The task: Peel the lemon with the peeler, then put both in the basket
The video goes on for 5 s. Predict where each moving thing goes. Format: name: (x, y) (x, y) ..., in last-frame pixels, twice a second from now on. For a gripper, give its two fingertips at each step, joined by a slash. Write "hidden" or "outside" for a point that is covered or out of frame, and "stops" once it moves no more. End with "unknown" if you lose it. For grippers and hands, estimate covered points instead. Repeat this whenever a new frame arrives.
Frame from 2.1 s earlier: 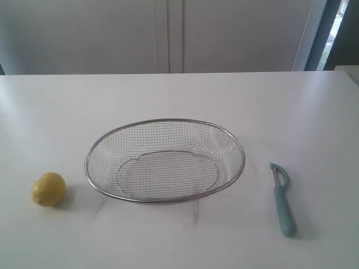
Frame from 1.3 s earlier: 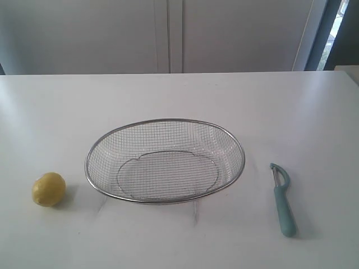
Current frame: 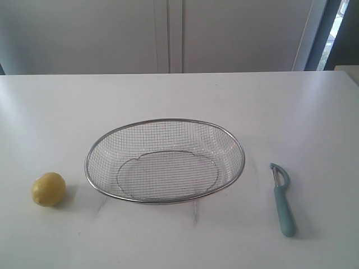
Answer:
robot's right gripper: outside outside outside outside outside outside outside outside outside (339, 178)/(339, 178) (294, 194)/(294, 194)

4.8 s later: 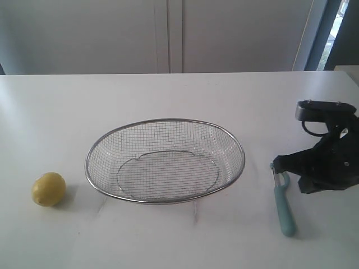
teal peeler: (283, 200) (283, 200) (283, 200) (283, 200) (285, 200) (287, 200) (290, 198) (296, 166) (311, 135) (309, 133) (307, 131)
robot's right gripper: (304, 189)/(304, 189) (278, 195)/(294, 197) (271, 205)/(297, 209) (271, 210)/(296, 213) (275, 212)/(301, 214) (282, 214)/(296, 214) (283, 213)/(298, 214) (288, 179)/(303, 179) (303, 151)/(319, 150) (300, 148)/(316, 147) (298, 146)/(314, 146)

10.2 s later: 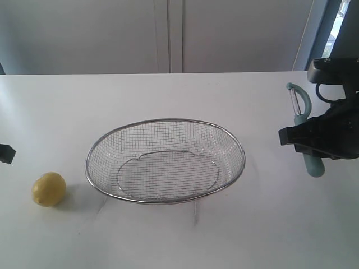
yellow lemon: (49, 189) (49, 189) (49, 189) (48, 189) (46, 189) (43, 185) (43, 167) (52, 138) (61, 114) (67, 103) (73, 92)
teal peeler: (306, 130) (306, 130) (306, 128) (306, 127) (306, 127) (306, 127) (306, 127) (305, 127) (305, 127) (305, 129) (298, 135)
robot's left gripper: outside (34, 176)/(36, 175) (26, 179)/(59, 178) (33, 195)/(67, 193) (35, 197)/(66, 196) (35, 197)/(65, 196) (28, 171)/(59, 174) (41, 143)/(68, 151) (60, 112)/(80, 130) (65, 104)/(84, 123) (82, 87)/(97, 108)
robot's right gripper: (297, 146)/(313, 145) (297, 146)/(313, 145) (297, 144)/(312, 143) (297, 143)/(312, 142) (297, 143)/(312, 142) (297, 143)/(312, 142) (297, 143)/(312, 142) (297, 143)/(312, 142) (297, 143)/(312, 142) (297, 143)/(312, 142) (292, 151)/(307, 149)

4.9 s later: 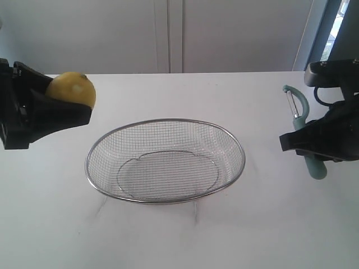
yellow lemon: (71, 96) (82, 81) (86, 79) (104, 94) (123, 109) stops
teal peeler: (305, 132) (267, 144) (224, 154) (201, 153) (178, 152) (165, 151) (165, 155) (164, 159) (162, 163) (162, 159) (166, 142)
robot's left gripper: (74, 93)/(92, 113) (91, 73)/(103, 99) (93, 75)/(105, 100) (127, 100)/(134, 122) (134, 107)/(142, 130) stops
robot's right gripper: (297, 149)/(312, 147) (261, 164)/(276, 159) (223, 173)/(236, 169) (211, 185)/(224, 180) (171, 173)/(183, 172) (154, 171)/(166, 170) (159, 146)/(171, 146) (164, 161)/(176, 162) (152, 186)/(164, 187) (151, 179)/(164, 179) (156, 168)/(168, 168)

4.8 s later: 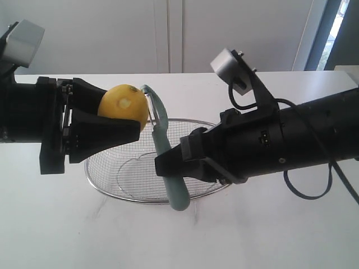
teal peeler: (165, 148) (169, 132) (175, 128) (169, 165) (165, 165) (168, 142) (178, 131) (183, 133) (183, 152) (177, 161) (169, 164)
robot's right gripper: (155, 169)/(168, 169) (156, 162)/(169, 162) (164, 147)/(177, 147) (162, 183)/(175, 183) (154, 188)/(166, 187) (159, 164)/(172, 164) (165, 150)/(179, 150) (181, 149)/(195, 148) (178, 168)/(191, 167) (167, 183)/(180, 182) (157, 186)/(169, 185)

